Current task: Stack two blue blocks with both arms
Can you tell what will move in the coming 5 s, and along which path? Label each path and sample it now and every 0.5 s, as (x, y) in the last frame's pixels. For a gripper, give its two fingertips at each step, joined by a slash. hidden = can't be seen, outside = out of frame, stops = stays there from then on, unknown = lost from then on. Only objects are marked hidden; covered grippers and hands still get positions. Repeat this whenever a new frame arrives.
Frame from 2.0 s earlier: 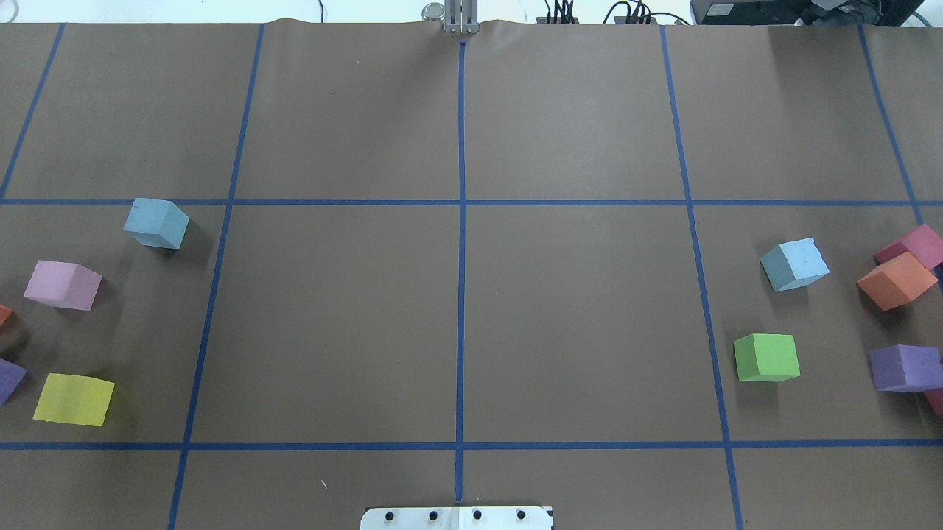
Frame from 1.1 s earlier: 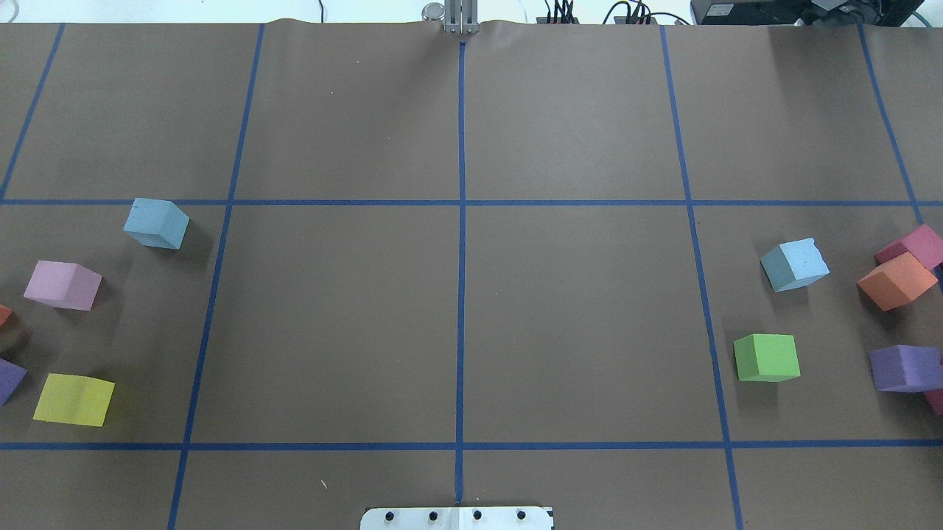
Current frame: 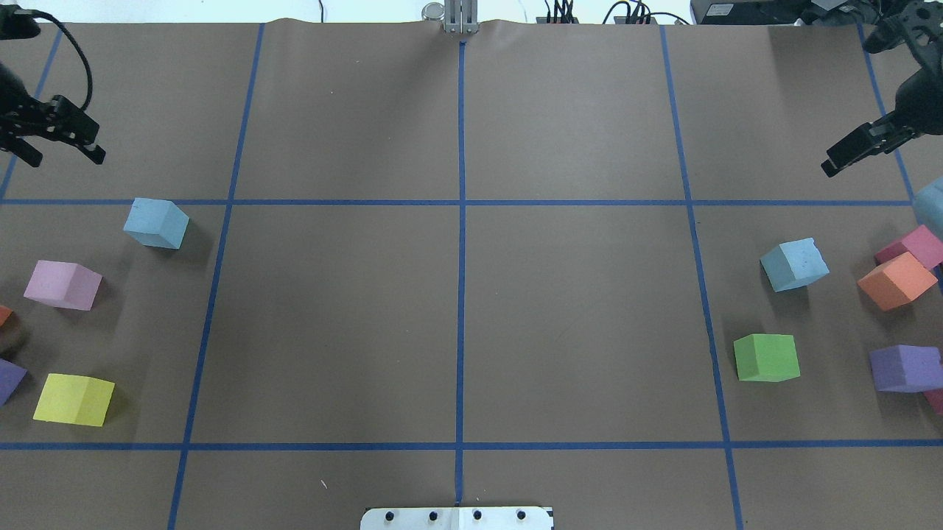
light blue block: (794, 265) (794, 265) (794, 265) (794, 265) (794, 265) (794, 265) (793, 265) (793, 265) (785, 263) (768, 248) (714, 233)
robot's left gripper: (64, 170)/(122, 168) (95, 182)/(149, 181) (105, 191)/(159, 192) (109, 194)/(163, 196) (111, 194)/(165, 195) (111, 194)/(165, 195) (112, 196)/(166, 197) (112, 196)/(166, 197) (112, 195)/(166, 196) (118, 198)/(171, 202) (119, 204)/(172, 210)
robot's right gripper: (805, 176)/(856, 154) (757, 205)/(804, 184) (778, 231)/(825, 210) (801, 249)/(845, 230) (786, 254)/(831, 238) (779, 260)/(824, 245) (777, 264)/(821, 250) (770, 266)/(806, 253) (762, 260)/(790, 249) (744, 243)/(772, 233) (670, 209)/(703, 203)

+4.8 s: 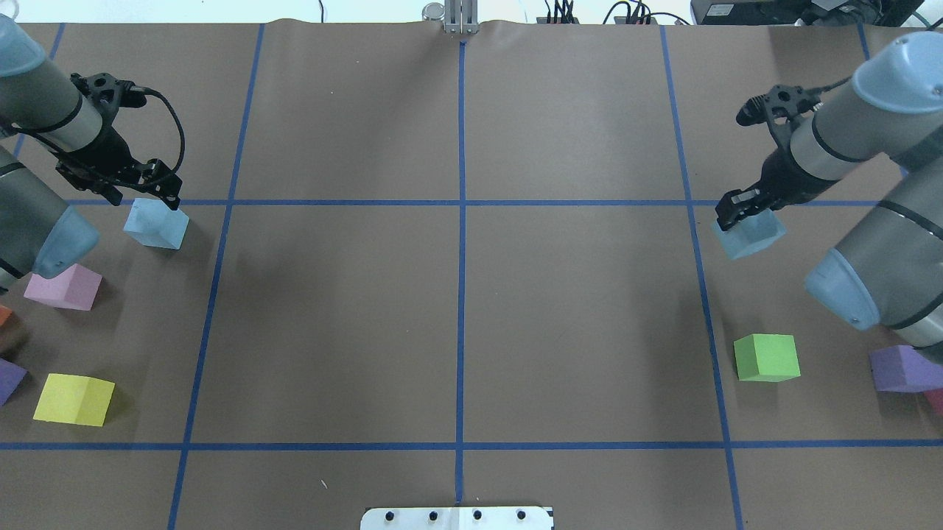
light blue block: (156, 224) (156, 224) (156, 224) (161, 223) (183, 208) (219, 184) (260, 181) (317, 191) (375, 203) (419, 224) (452, 250)
light blue block: (748, 231) (661, 236) (574, 241) (514, 242) (483, 245) (466, 253) (464, 259) stops
robot's left gripper: (121, 201)/(175, 207) (113, 209)/(166, 216) (124, 217)/(175, 223) (144, 223)/(180, 226) (161, 212)/(193, 214) (203, 185)/(238, 180) (245, 186)/(279, 177) (289, 191)/(323, 182) (375, 206)/(409, 199) (413, 230)/(449, 224) (433, 250)/(469, 244)
robot's right gripper: (703, 215)/(735, 207) (617, 216)/(651, 213) (535, 229)/(571, 230) (490, 231)/(525, 232) (464, 234)/(496, 234) (449, 244)/(481, 244) (444, 256)/(481, 255) (438, 224)/(492, 225) (512, 163)/(568, 162) (596, 140)/(650, 133) (612, 138)/(667, 132)

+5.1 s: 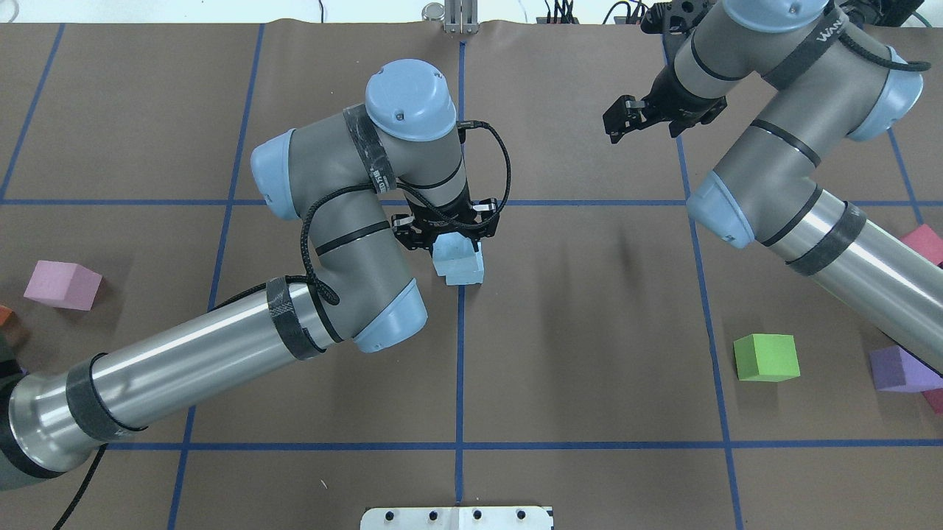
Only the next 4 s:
robot's left gripper: (435, 251)/(471, 245) (439, 252)/(476, 246) (439, 252)/(478, 246) (439, 249)/(481, 243) (430, 239)/(487, 231) (393, 199)/(454, 188) (197, 126)/(263, 128) outside/(35, 132) outside
robot's right gripper: (614, 138)/(668, 132) (619, 141)/(673, 135) (622, 143)/(676, 137) (624, 144)/(679, 138) (625, 143)/(679, 137) (674, 146)/(730, 142) (806, 138)/(866, 140) outside outside

